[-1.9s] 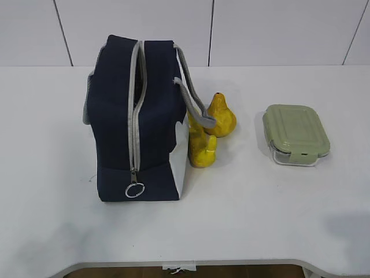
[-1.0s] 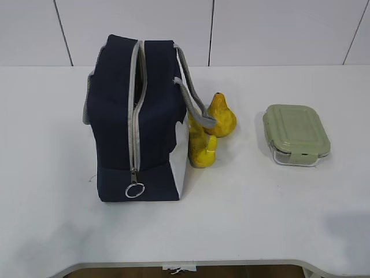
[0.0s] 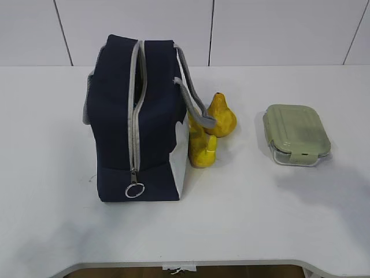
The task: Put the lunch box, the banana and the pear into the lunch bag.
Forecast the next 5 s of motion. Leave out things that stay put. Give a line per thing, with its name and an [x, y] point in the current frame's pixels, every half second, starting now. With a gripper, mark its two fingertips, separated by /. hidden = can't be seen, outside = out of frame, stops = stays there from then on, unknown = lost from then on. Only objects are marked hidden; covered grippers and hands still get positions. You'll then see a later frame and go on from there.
green-lidded lunch box: [297, 135] [297, 135] [297, 135] [297, 135] [297, 135] [297, 135] [297, 135] [296, 135] [292, 134] [289, 133] [288, 132]
robot's right gripper: outside [345, 110]/[367, 114] [362, 88]/outside [355, 117]/[367, 130] [351, 114]/[369, 134] [335, 113]/[351, 132] [321, 121]/[335, 137] [308, 127]/[320, 143] [299, 128]/[312, 142] [300, 127]/[308, 138] [301, 125]/[310, 136]

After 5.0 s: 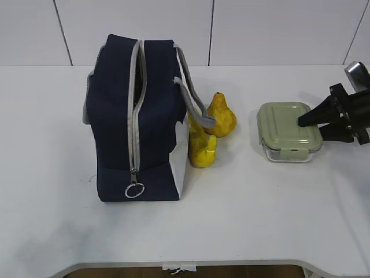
green-lidded lunch box: [289, 131] [300, 90] [277, 53] [223, 35] [194, 36] [171, 39] [163, 47] [155, 55] [164, 73] [155, 86] [143, 101]
robot's left gripper: outside outside outside outside [22, 99]/[39, 87] [76, 89]/[92, 80] [100, 95]/[100, 95] [100, 97]/[100, 97] [98, 100]/[98, 99] [102, 93]/[102, 93] [99, 98]/[99, 98]
robot's right gripper: [302, 124]/[311, 135] [314, 83]/[323, 96] [293, 44]/[301, 60] [236, 23]/[244, 41] [194, 23]/[203, 43] [193, 23]/[203, 43] [180, 17]/[190, 38] [173, 45]/[183, 62] [187, 73]/[200, 85] [163, 80]/[177, 92] [155, 91]/[170, 100]

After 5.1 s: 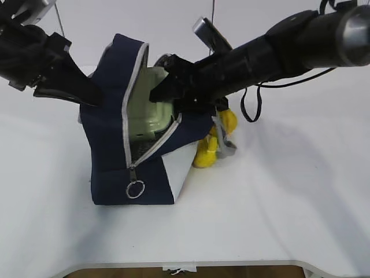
navy lunch bag: [142, 122] [139, 126] [138, 128] [138, 128] [137, 129] [134, 129] [133, 129] stops
green-lidded lunch box: [142, 104] [135, 119] [133, 126] [134, 133] [133, 137] [131, 138] [130, 138] stops
robot's left gripper: [99, 99]/[99, 99] [95, 103]/[96, 103] [95, 104]/[95, 104] [93, 106]/[93, 106] [93, 107]/[93, 107] [91, 110]/[91, 110] [88, 112]/[89, 112] [88, 113]/[88, 113] [86, 114]/[86, 114] stops
robot's right gripper: [155, 97]/[169, 106] [149, 112]/[163, 120] [146, 117]/[161, 127] [143, 109]/[163, 120] [163, 96]/[187, 101] [188, 97]/[213, 99] [207, 102]/[234, 103] [229, 148]/[259, 148] [215, 136]/[244, 138] [202, 140]/[230, 142] [201, 146]/[228, 147]

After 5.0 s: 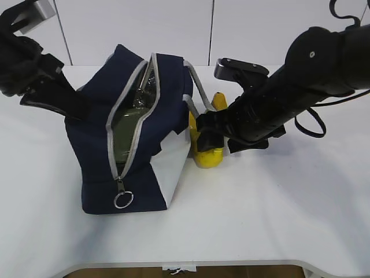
yellow banana: [205, 141] [205, 141] [204, 142] [205, 148] [210, 158] [227, 167] [268, 168] [276, 116] [251, 65] [217, 68] [182, 82]
robot's left gripper: [84, 114]/[84, 114] [84, 114]/[84, 114] [84, 115]/[84, 115] [84, 115]/[84, 115] [84, 115]/[84, 115] [84, 116]/[84, 116] [84, 116]/[84, 116] [83, 116]/[84, 116] [83, 116]/[84, 116] [89, 108]/[90, 108] [98, 94]/[99, 94]
robot's right gripper: [201, 146]/[228, 147] [201, 147]/[228, 147] [210, 150]/[220, 150] [215, 166]/[222, 166] [224, 173]/[230, 173] [243, 173]/[250, 171] [289, 174]/[296, 171] [294, 118]/[301, 114] [273, 57]/[282, 56] [189, 26]/[197, 30] [160, 66]/[168, 70]

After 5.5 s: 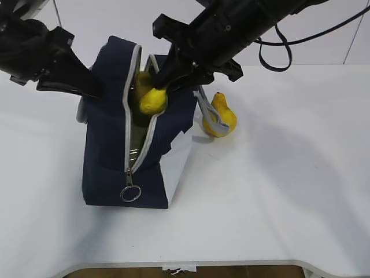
yellow banana: [149, 94] [142, 129] hidden hidden hidden hidden hidden hidden hidden hidden hidden
yellow pear: [220, 117] [220, 117] [220, 117] [220, 117] [220, 117] [220, 117] [221, 116] [211, 82] [197, 37] [154, 59] [137, 98]
robot's left gripper: [100, 91]/[100, 91] [100, 90]/[100, 90] [99, 94]/[99, 94] [99, 95]/[99, 95] [96, 100]/[96, 100] [96, 100]/[96, 100] stops
robot's right gripper: [159, 83]/[168, 87] [151, 65]/[181, 74] [215, 55]/[246, 54] [216, 74]/[242, 74] [208, 92]/[230, 92] [209, 102]/[231, 102] [215, 102]/[225, 102] [223, 70]/[233, 69] [211, 10]/[222, 12] [151, 31]/[162, 35] [142, 79]/[152, 83]

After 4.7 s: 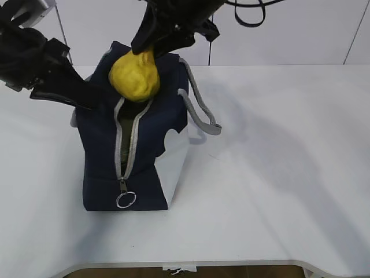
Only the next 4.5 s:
navy lunch bag: [132, 126] [133, 126] [133, 126] [132, 126] [131, 126] [153, 123] [177, 120] [198, 117] stops
yellow pear: [135, 75] [135, 108] [135, 115] [135, 115] [136, 116] hidden hidden hidden hidden hidden
robot's left gripper: [95, 103]/[95, 103] [95, 103]/[95, 103] [93, 105]/[93, 105] [92, 106]/[92, 106] [92, 106]/[92, 106] [125, 89]/[125, 89] [163, 88]/[163, 88] [158, 91]/[169, 84] [123, 97]/[137, 89] [68, 113]/[87, 114]
robot's right gripper: [139, 50]/[150, 55] [139, 80]/[154, 85] [143, 37]/[172, 43] [164, 73]/[192, 77] [170, 89]/[177, 90] [203, 57]/[203, 57] [214, 52]/[215, 52] [201, 51]/[225, 50] [226, 15]/[252, 13] [248, 52]/[274, 48]

